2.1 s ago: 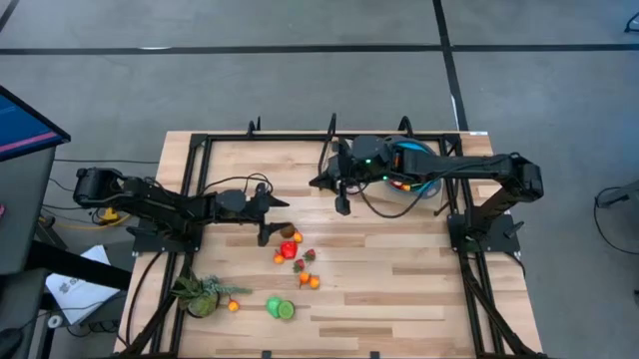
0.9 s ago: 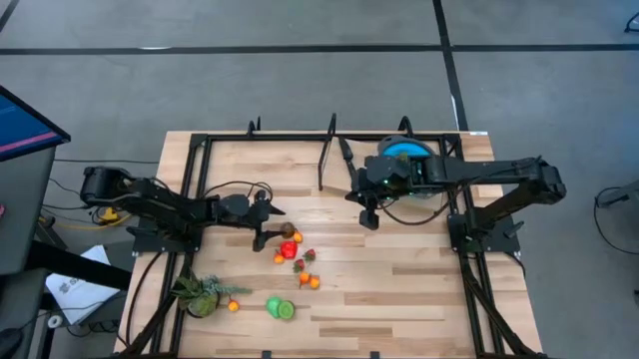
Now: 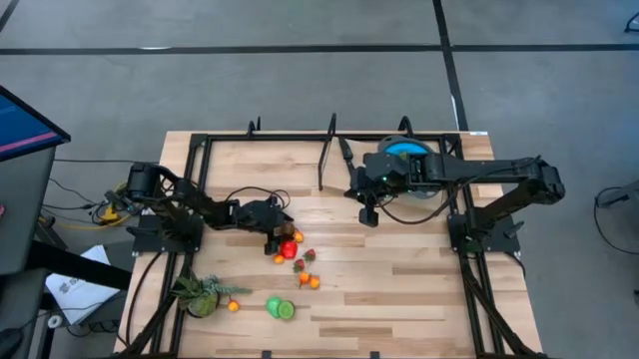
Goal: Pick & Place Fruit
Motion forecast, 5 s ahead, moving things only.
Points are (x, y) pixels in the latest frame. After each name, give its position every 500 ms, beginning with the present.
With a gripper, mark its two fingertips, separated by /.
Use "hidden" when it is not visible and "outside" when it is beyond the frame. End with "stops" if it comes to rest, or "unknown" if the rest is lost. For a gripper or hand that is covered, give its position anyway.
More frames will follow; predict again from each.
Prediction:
kiwi half: (288, 231) (288, 231) (288, 230) (286, 223) (283, 206) (281, 188) (283, 195) stops
robot's left gripper: (292, 223)/(292, 239) (290, 224)/(290, 240) (289, 225)/(289, 239) (292, 224)/(293, 237) (299, 209)/(301, 221) (288, 184)/(288, 195) (290, 190)/(289, 201) stops
robot's right gripper: (345, 195)/(345, 195) (346, 196)/(346, 196) (345, 195)/(345, 195) (345, 195)/(345, 195) (347, 188)/(347, 188) (335, 174)/(335, 174) (305, 196)/(301, 182) (285, 215)/(277, 195) (285, 209)/(279, 193) (285, 204)/(281, 196) (284, 203)/(281, 195)

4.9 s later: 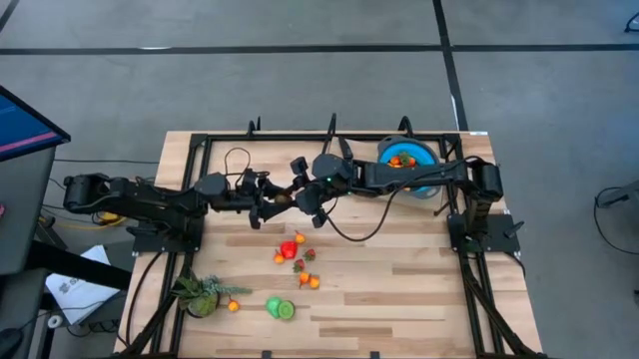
kiwi half: (283, 199) (303, 193) hidden hidden hidden hidden (394, 160) stops
robot's left gripper: (292, 193)/(291, 205) (284, 172)/(284, 185) (282, 171)/(281, 185) (282, 171)/(282, 185) (283, 176)/(283, 190) (286, 196)/(282, 211) (287, 201)/(282, 217) (286, 198)/(284, 216) (286, 209)/(282, 228) (278, 231)/(276, 244) (275, 241)/(273, 249)
robot's right gripper: (283, 203)/(281, 195) (303, 197)/(300, 189) (362, 167)/(363, 159) (393, 155)/(396, 148) (382, 164)/(386, 151) (345, 208)/(344, 208) (324, 230)/(323, 228) (309, 232)/(309, 232) (305, 229)/(305, 229) (304, 239)/(304, 238) (308, 254)/(309, 241)

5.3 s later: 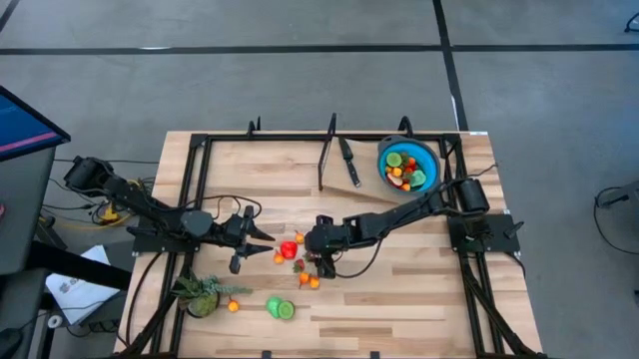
red strawberry: (310, 255) (310, 255) (310, 255) hidden (321, 240) (336, 221) hidden hidden hidden hidden (404, 168)
robot's right gripper: (309, 260)/(309, 245) (310, 264)/(309, 250) (308, 258)/(308, 251) (309, 258)/(309, 251) (318, 249)/(318, 242) (332, 226)/(333, 218) (351, 206)/(353, 199) (369, 181)/(372, 175) (391, 163)/(396, 158) (394, 168)/(406, 155) (373, 178)/(379, 167)

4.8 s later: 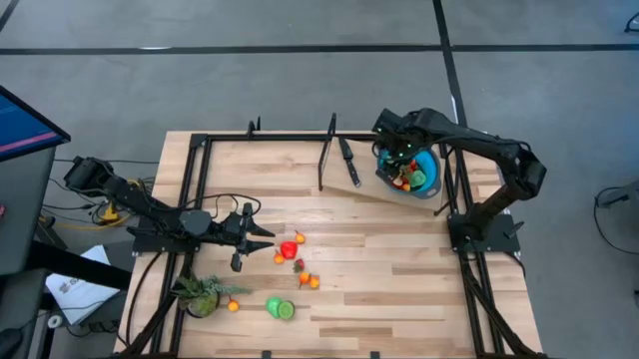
robot's right gripper: (388, 173)/(398, 161) (350, 187)/(352, 178) (324, 204)/(325, 198) (324, 207)/(324, 202) (313, 232)/(314, 221) (314, 274)/(310, 260) (316, 294)/(311, 281) (313, 287)/(311, 281) (316, 287)/(315, 281) (317, 271)/(316, 265) (337, 250)/(336, 244)

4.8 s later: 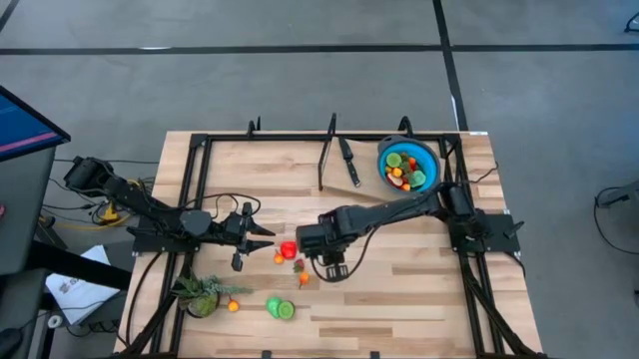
robot's right gripper: (328, 258)/(327, 252) (352, 229)/(352, 223) (372, 176)/(373, 171) (391, 147)/(393, 142) (389, 149)/(396, 140) (382, 157)/(383, 155) (348, 190)/(348, 190) (310, 227)/(310, 227) (298, 236)/(299, 235) (287, 243)/(296, 235) (292, 235)/(297, 230)

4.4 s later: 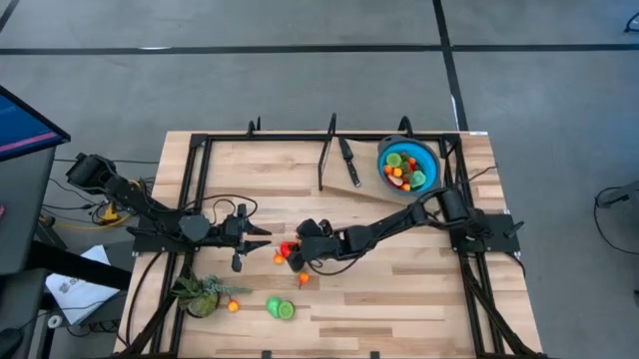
robot's right gripper: (288, 244)/(297, 236) (292, 233)/(299, 228) (293, 231)/(298, 226) (303, 230)/(313, 217) (306, 229)/(315, 217) (303, 232)/(311, 220) (306, 227)/(309, 223) (318, 227)/(321, 222) (358, 194)/(361, 189) (398, 169)/(401, 165) (402, 171)/(413, 160)

